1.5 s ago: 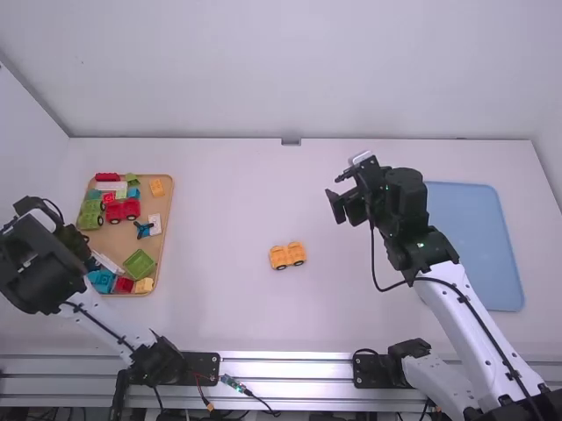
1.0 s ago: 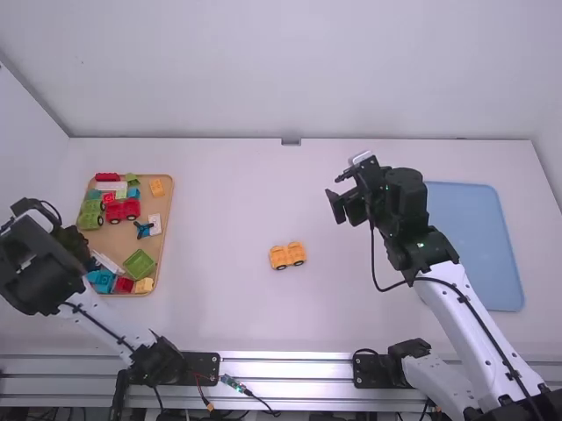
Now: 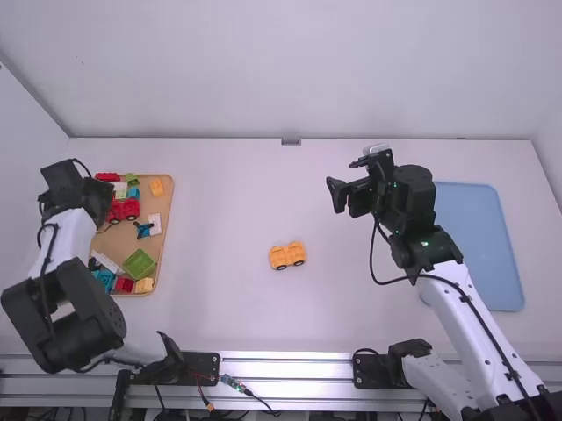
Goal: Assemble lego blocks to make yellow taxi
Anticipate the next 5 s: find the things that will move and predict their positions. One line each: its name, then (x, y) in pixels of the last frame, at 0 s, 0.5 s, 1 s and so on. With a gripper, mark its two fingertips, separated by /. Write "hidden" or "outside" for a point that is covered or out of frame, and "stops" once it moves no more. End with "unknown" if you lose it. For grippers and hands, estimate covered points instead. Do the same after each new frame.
yellow square brick: hidden hidden hidden (285, 201) (290, 200) (296, 200) (303, 198) (305, 198) (306, 199) (314, 201) (334, 217)
robot's left gripper: (100, 199)/(102, 193) (197, 180)/(203, 179) (268, 200)/(274, 204) (282, 201)/(288, 205) (288, 199)/(294, 203) (294, 199)/(299, 202) (301, 199)/(306, 203) (301, 199)/(306, 203) (293, 194)/(315, 208) (271, 201)/(302, 214) (235, 204)/(267, 214)
robot's right gripper: (327, 180)/(364, 166) (325, 176)/(355, 167) (306, 187)/(324, 185) (293, 191)/(311, 186) (293, 193)/(309, 186) (289, 194)/(302, 188) (292, 192)/(302, 188) (294, 192)/(299, 189) (297, 190)/(303, 187) (306, 196)/(314, 195) (326, 205)/(336, 204)

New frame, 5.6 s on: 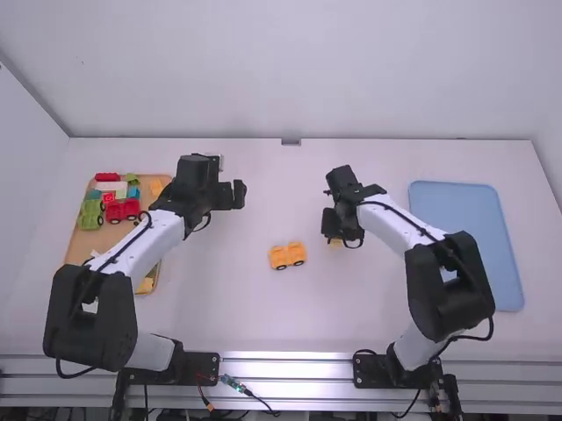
yellow square brick: (335, 242) (335, 249) (328, 250) stops
robot's left gripper: (212, 188)/(245, 188) (211, 193)/(244, 192) (211, 195)/(244, 194) (211, 197)/(244, 195) (211, 197)/(244, 195) (211, 198)/(244, 195) (211, 198)/(244, 195) (211, 197)/(244, 194) (215, 196)/(248, 196) (257, 204)/(272, 229) (272, 221)/(275, 258)
robot's right gripper: (328, 230)/(338, 231) (342, 243)/(347, 252) (334, 246)/(336, 255) (334, 249)/(335, 258) (334, 248)/(335, 257) (334, 248)/(335, 257) (332, 237)/(337, 269) (334, 236)/(344, 268) (334, 212)/(362, 235) (328, 216)/(360, 208) (310, 228)/(326, 202)

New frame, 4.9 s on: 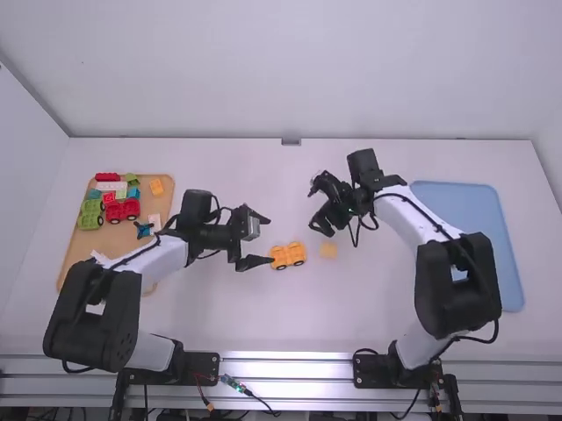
robot's left gripper: (271, 222)/(274, 258) (266, 228)/(275, 262) (282, 237)/(291, 268) (284, 237)/(294, 267) (285, 240)/(292, 270) (283, 244)/(291, 274) stops
robot's right gripper: (310, 225)/(329, 201) (323, 247)/(334, 215) (325, 258)/(333, 225) (322, 261)/(330, 231) (322, 266)/(328, 235) (320, 263)/(322, 244) (326, 258)/(328, 244) (327, 257)/(328, 247) (327, 259)/(329, 245) (325, 257)/(326, 248) (324, 255)/(325, 246)

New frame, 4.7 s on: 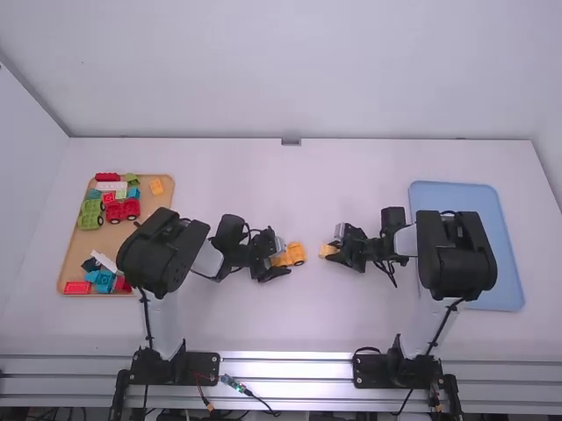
yellow square brick: (328, 252) (322, 252) (315, 252) (304, 252) (296, 259) stops
robot's left gripper: (285, 247)/(290, 271) (294, 243)/(296, 266) (292, 254)/(293, 273) stops
robot's right gripper: (326, 255)/(327, 247) (323, 255)/(324, 246) (313, 256)/(314, 247) (301, 258)/(301, 248) (297, 263)/(296, 253) (294, 265)/(294, 256) (294, 272)/(294, 248) (293, 255)/(293, 255) stops

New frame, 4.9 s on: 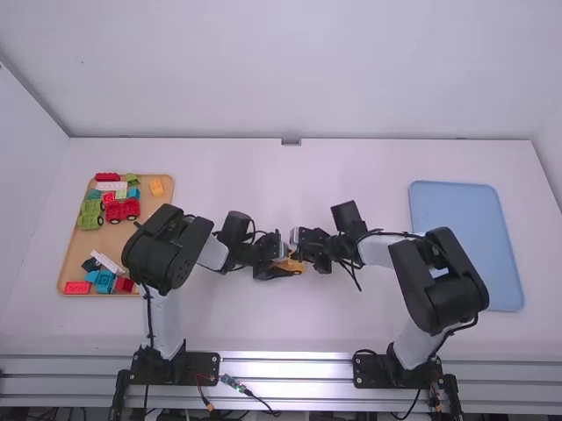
robot's left gripper: (292, 254)/(292, 272) (291, 252)/(292, 271) (291, 251)/(292, 270) (292, 250)/(293, 268) (289, 241)/(293, 272) (272, 245)/(279, 275) (250, 215)/(269, 241) (154, 241)/(185, 220) (139, 284)/(146, 252) (141, 287)/(144, 252) (139, 294)/(146, 256)
robot's right gripper: (293, 257)/(293, 257) (291, 257)/(291, 257) (292, 255)/(292, 255) (315, 247)/(325, 221) (322, 245)/(340, 219) (322, 243)/(340, 217) (321, 241)/(340, 215) (321, 240)/(340, 215) (319, 234)/(340, 210) stops

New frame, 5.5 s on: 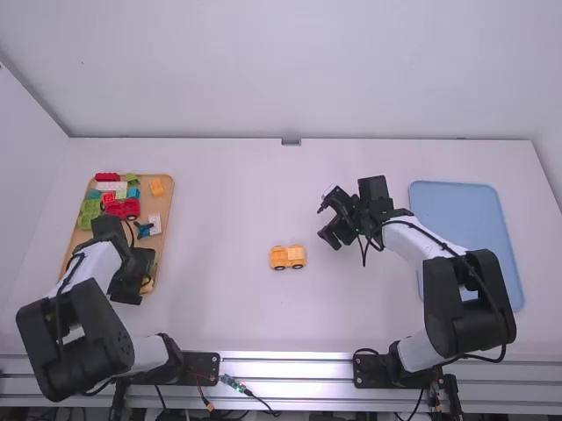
pale yellow brick: (144, 285) (144, 285) (144, 284) (144, 282) (144, 282) (144, 282) (144, 282) (144, 282) hidden hidden (140, 264)
green square piece: (139, 264) hidden hidden (140, 261) (140, 261) (140, 254) (140, 252) stops
robot's left gripper: (138, 299)/(149, 266) (142, 293)/(149, 272) (142, 290)/(148, 270) (132, 281)/(142, 255) (138, 284)/(143, 270) (138, 288)/(146, 268) (141, 288)/(148, 268) (146, 288)/(152, 271) (148, 287)/(152, 274) (149, 284)/(152, 275) (146, 246)/(150, 238)
robot's right gripper: (319, 233)/(339, 209) (319, 233)/(339, 209) (319, 233)/(339, 209) (319, 233)/(339, 209) (319, 233)/(339, 209) (319, 233)/(339, 209) (319, 233)/(339, 209) (318, 233)/(339, 209) (319, 233)/(339, 209) (318, 233)/(339, 208) (303, 220)/(325, 202)

